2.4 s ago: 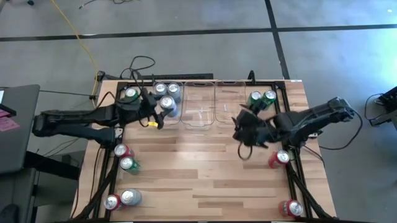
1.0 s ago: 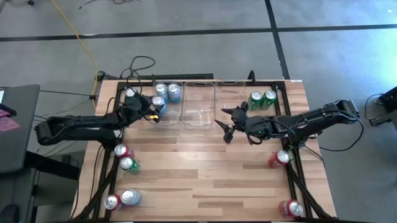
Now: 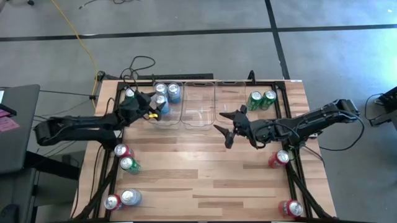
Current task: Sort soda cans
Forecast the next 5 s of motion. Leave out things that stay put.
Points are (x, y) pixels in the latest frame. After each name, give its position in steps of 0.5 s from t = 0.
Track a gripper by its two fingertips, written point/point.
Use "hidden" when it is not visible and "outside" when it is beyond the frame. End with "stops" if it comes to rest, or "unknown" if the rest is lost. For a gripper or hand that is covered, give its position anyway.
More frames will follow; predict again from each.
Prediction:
robot's left gripper: (157, 92)/(166, 101) (157, 97)/(165, 109) (162, 114)/(165, 129) (167, 121)/(169, 136) (156, 131)/(161, 141) (153, 147)/(160, 154) (139, 167)/(150, 174) (131, 180)/(141, 188) (124, 187)/(135, 194) (124, 190)/(135, 196) (123, 192)/(133, 199)
robot's right gripper: (214, 125)/(220, 113) (212, 126)/(218, 115) (212, 126)/(218, 115) (206, 128)/(213, 118) (201, 142)/(203, 129) (206, 155)/(206, 142) (211, 161)/(211, 148) (211, 160)/(211, 147) (212, 162)/(212, 149) stops

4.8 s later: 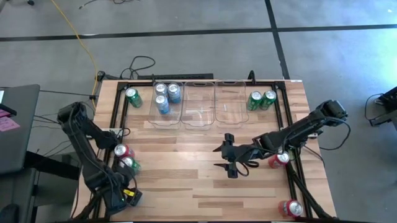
light blue soda can: hidden hidden hidden (138, 195) (142, 191) (146, 186) (154, 186) (165, 182) (176, 175) (191, 170) (201, 168)
robot's left gripper: (122, 190)/(133, 197) (123, 193)/(134, 200) (134, 182)/(144, 189) (144, 173)/(153, 181) (138, 184)/(148, 192) (137, 187)/(146, 196) (150, 188)/(158, 197) (156, 180)/(166, 191) (164, 175)/(171, 183) (182, 167)/(189, 177) (197, 164)/(203, 176)
robot's right gripper: (214, 165)/(213, 151) (214, 165)/(213, 151) (213, 164)/(213, 150) (213, 164)/(213, 150) (214, 164)/(214, 150) (214, 164)/(214, 150) (215, 164)/(214, 150) (216, 164)/(215, 150) (216, 165)/(215, 152) (225, 175)/(221, 160) (219, 173)/(215, 154)

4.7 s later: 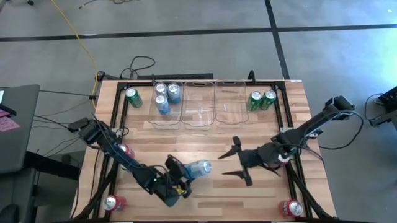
light blue soda can: (197, 169) (204, 168) (203, 154) (202, 141) (202, 127) (180, 102) (176, 99) (176, 102) stops
robot's left gripper: (190, 166)/(197, 177) (198, 163)/(204, 174) (202, 160)/(208, 172) (203, 159)/(209, 171) (172, 140)/(180, 151) (160, 126)/(169, 136) (145, 109)/(156, 117) (138, 102)/(149, 109) (139, 103)/(149, 109) (140, 104)/(150, 110) (149, 110)/(159, 117)
robot's right gripper: (222, 174)/(219, 159) (217, 172)/(213, 152) (210, 173)/(207, 153) (210, 171)/(207, 156) (203, 133)/(203, 118) (181, 108)/(181, 96) (175, 101)/(175, 90) (177, 105)/(176, 95) (176, 107)/(175, 94) (176, 102)/(177, 89) (193, 106)/(193, 91)

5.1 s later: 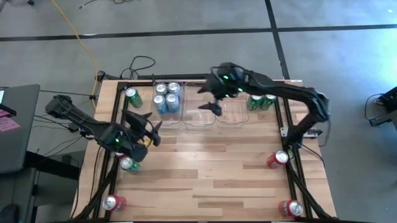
green soda can: (133, 97) (133, 97) (134, 98) (135, 98) (136, 98) (136, 98) (133, 108) (147, 123) (159, 142) (176, 152) (189, 155)
robot's left gripper: (153, 113)/(163, 121) (147, 102)/(159, 106) (126, 92)/(142, 92) (122, 93)/(137, 91) (127, 92)/(141, 91) (128, 92)/(139, 91) (126, 102)/(137, 103) (141, 114)/(150, 119) (156, 132)/(164, 138) (171, 143)/(178, 151) (188, 147)/(193, 159)
robot's right gripper: (198, 108)/(198, 93) (217, 116)/(216, 101) (216, 118)/(215, 103) (215, 118)/(214, 104) (216, 119)/(215, 104) (216, 119)/(215, 104) (217, 121)/(216, 107) (217, 131)/(215, 116) (219, 134)/(217, 119) (227, 141)/(226, 128) (223, 158)/(218, 143)

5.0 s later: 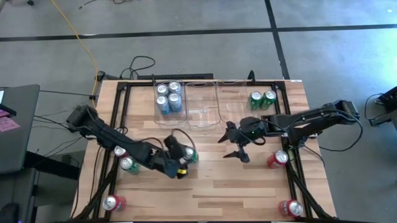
green soda can: (189, 155) (194, 154) (196, 153) (196, 152) (197, 152) (198, 150) (200, 138) (203, 113) (200, 95) (195, 93) (195, 93)
robot's left gripper: (188, 147)/(193, 159) (196, 148)/(201, 162) (195, 144)/(202, 160) (187, 143)/(194, 160) (181, 139)/(190, 153) (183, 137)/(192, 151) (176, 134)/(186, 148) (174, 136)/(185, 149) (174, 134)/(185, 147) (174, 134)/(184, 146) (174, 131)/(184, 144)
robot's right gripper: (223, 158)/(218, 143) (221, 164)/(216, 149) (216, 166)/(212, 152) (204, 159)/(202, 143) (198, 157)/(196, 140) (195, 159)/(194, 144) (198, 154)/(197, 142) (205, 120)/(206, 107) (196, 97)/(200, 87) (189, 96)/(193, 87) (190, 96)/(195, 86)

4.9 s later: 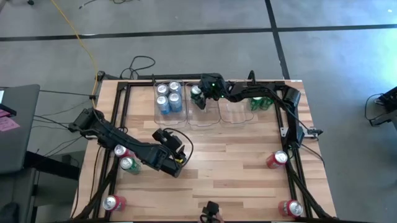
robot's left gripper: (174, 132)/(184, 145) (173, 130)/(185, 142) (172, 129)/(185, 139) (173, 129)/(185, 140) (176, 121)/(189, 131) (180, 119)/(193, 129) (176, 118)/(189, 127) (174, 117)/(187, 126) (172, 117)/(185, 126) (171, 113)/(184, 120) (171, 109)/(185, 117)
robot's right gripper: (190, 97)/(195, 88) (189, 94)/(194, 82) (197, 91)/(202, 77) (224, 110)/(226, 98) (245, 113)/(251, 106) (260, 114)/(266, 108) (257, 116)/(262, 112) (250, 117)/(254, 113) (250, 118)/(254, 113) (253, 113)/(257, 108) (250, 99)/(255, 94)

